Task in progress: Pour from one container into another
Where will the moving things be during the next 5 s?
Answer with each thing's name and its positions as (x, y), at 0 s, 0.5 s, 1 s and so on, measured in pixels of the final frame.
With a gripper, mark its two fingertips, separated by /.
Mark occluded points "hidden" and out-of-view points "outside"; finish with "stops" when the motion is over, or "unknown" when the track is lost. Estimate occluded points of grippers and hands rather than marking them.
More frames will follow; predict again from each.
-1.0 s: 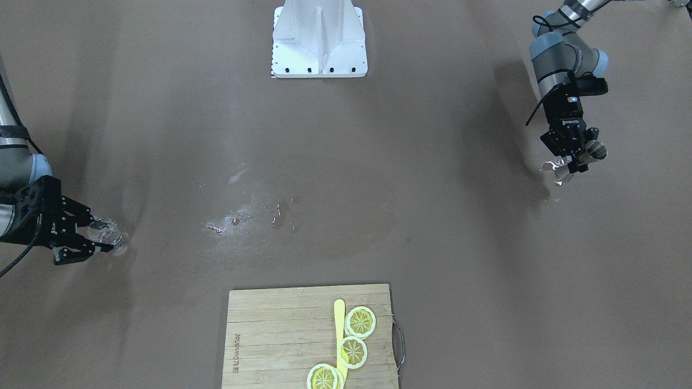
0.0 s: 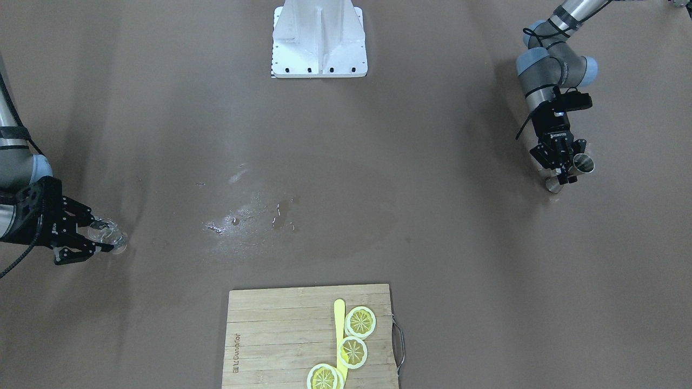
robot's left gripper: (572, 184)/(565, 185) (580, 180)/(556, 185) (585, 171)/(552, 176) (598, 159)/(564, 163) (605, 145)/(569, 150) (554, 149)/(515, 155) (544, 184)/(498, 186) (656, 208)/(611, 209) outside outside outside
robot's right gripper: (111, 229)/(113, 247) (110, 225)/(112, 250) (109, 220)/(111, 254) (121, 219)/(124, 256) (142, 219)/(142, 259) (142, 254)/(124, 299) (82, 296)/(42, 341) (8, 291)/outside outside outside outside

